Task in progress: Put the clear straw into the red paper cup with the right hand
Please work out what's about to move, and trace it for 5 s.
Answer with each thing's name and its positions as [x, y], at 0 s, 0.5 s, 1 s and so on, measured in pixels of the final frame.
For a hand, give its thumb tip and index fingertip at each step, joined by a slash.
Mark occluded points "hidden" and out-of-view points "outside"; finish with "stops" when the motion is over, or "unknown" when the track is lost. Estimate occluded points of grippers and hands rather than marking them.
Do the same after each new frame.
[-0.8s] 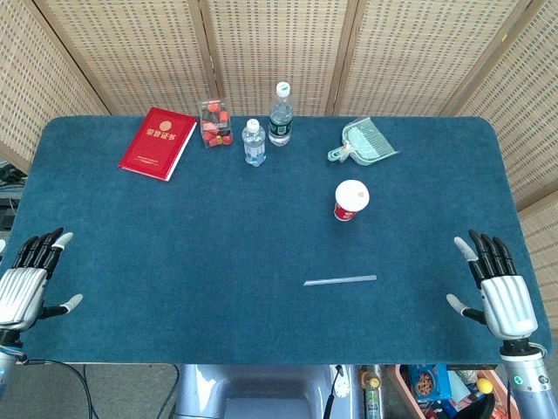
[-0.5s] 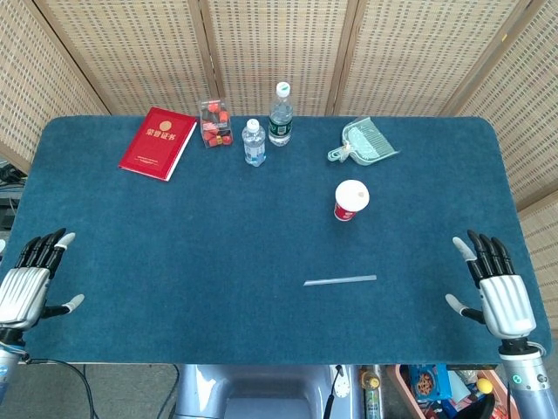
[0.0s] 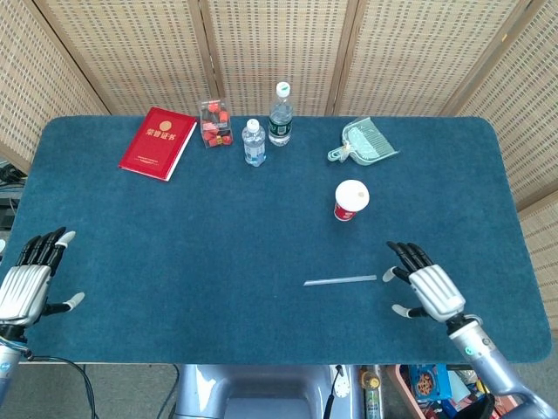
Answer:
clear straw: [340, 280] [340, 280] [340, 280] [339, 280] [340, 280] [352, 269] [377, 235] [391, 187] [389, 175] [390, 177] [385, 180]
right robot hand: [393, 306]/[385, 279] [371, 290]/[367, 275] [363, 284]/[361, 272] [361, 281]/[360, 274] [361, 281]/[361, 276] [375, 270]/[375, 266] [402, 235]/[400, 230] [413, 185]/[409, 179] [408, 171]/[406, 166] [409, 172]/[405, 168] [404, 174]/[398, 169]

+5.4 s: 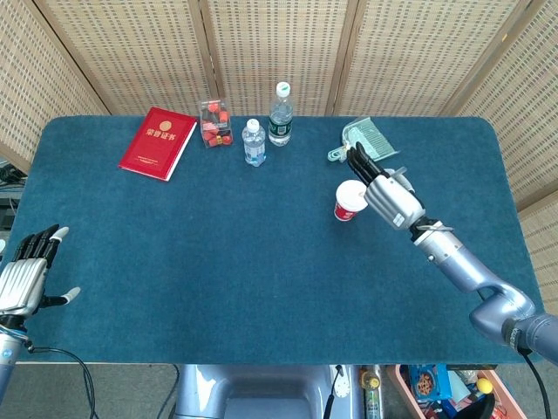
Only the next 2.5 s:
clear straw: [380, 182] [372, 187] [363, 193] [359, 198] hidden [358, 201]
right robot hand: [398, 175]/[390, 170] [386, 180]/[378, 176] [372, 186]/[365, 183] [369, 190]/[362, 188] [378, 193]/[340, 183] [402, 220]/[374, 180]

